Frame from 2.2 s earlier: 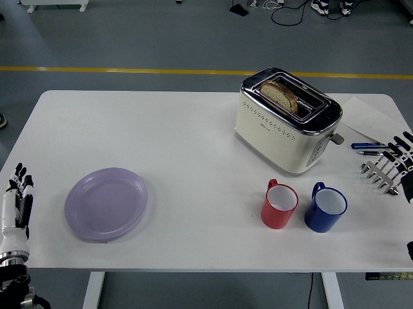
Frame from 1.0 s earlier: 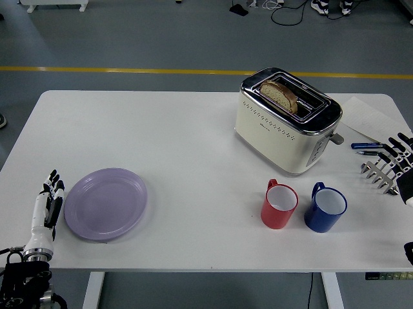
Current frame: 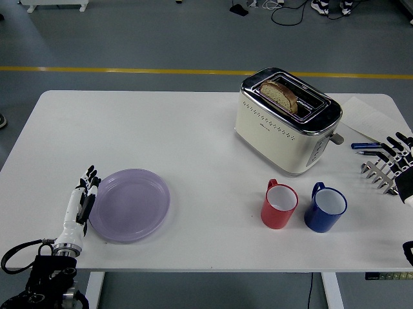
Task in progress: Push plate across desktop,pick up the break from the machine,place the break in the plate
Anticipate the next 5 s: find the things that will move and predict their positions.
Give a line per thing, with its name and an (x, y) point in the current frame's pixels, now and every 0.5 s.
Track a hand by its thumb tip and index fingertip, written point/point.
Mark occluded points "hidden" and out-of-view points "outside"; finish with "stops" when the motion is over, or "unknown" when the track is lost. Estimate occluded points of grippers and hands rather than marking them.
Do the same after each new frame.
purple plate: (129, 205) (142, 207) (149, 209) (153, 209) (161, 210) (173, 212) (183, 215) (190, 218) (198, 221) stops
left robot hand: (96, 178)/(93, 165) (107, 176)/(106, 163) (114, 180)/(114, 167) (119, 179)/(120, 166) (129, 178)/(130, 164) (142, 177)/(144, 163) (155, 176)/(158, 162) (163, 177)/(167, 164) (172, 178)/(177, 164) (154, 170)/(159, 156) (83, 155)/(91, 140)
right robot hand: (391, 166)/(377, 153) (392, 165)/(377, 152) (391, 167)/(377, 154) (390, 168)/(376, 154) (390, 167)/(376, 153) (390, 166)/(376, 152) (390, 165)/(376, 151) (390, 165)/(376, 151) (390, 166)/(376, 152) (394, 163)/(378, 149) (403, 134)/(388, 120)

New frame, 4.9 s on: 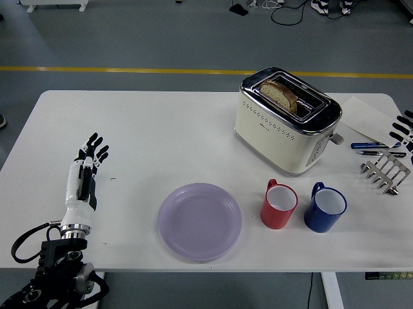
slice of bread: (278, 106) (278, 106) (278, 106) (278, 106) (278, 106) (278, 106) (279, 106) (282, 98) (289, 67) (278, 74) (235, 171)
left robot hand: (90, 147)/(96, 133) (54, 183)/(69, 169) (56, 182)/(72, 168) (62, 179)/(78, 165) (68, 176)/(84, 163) (69, 175)/(85, 163) (69, 174)/(85, 162) (69, 174)/(87, 163) (68, 173)/(86, 162) (62, 177)/(79, 165) (48, 187)/(63, 175)
right robot hand: (409, 148)/(390, 133) (379, 77)/(383, 66) (323, 61)/(339, 32) (283, 70)/(295, 44) (271, 87)/(281, 64) (264, 95)/(277, 71) (269, 100)/(280, 78) (279, 87)/(285, 70) (290, 49)/(296, 35) (284, 53)/(292, 40) (241, 149)/(249, 134)

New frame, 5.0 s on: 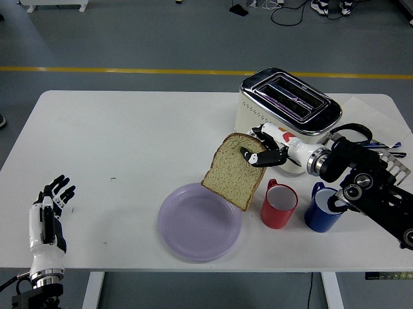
slice of bread: (235, 171) (206, 211) (193, 217) (202, 216) stops
left robot hand: (48, 187)/(63, 175) (49, 191)/(63, 180) (52, 189)/(65, 177) (55, 188)/(67, 177) (55, 189)/(68, 177) (56, 189)/(68, 178) (59, 189)/(71, 178) (61, 167)/(74, 155) (59, 138)/(73, 125) (42, 143)/(56, 128) (34, 139)/(48, 124)
right robot hand: (241, 149)/(249, 134) (210, 189)/(215, 174) (195, 196)/(199, 180) (202, 197)/(202, 181) (201, 191)/(199, 165) (201, 143)/(205, 105) (310, 70)/(297, 43) outside outside (412, 164)/(405, 150) (412, 165)/(404, 151)

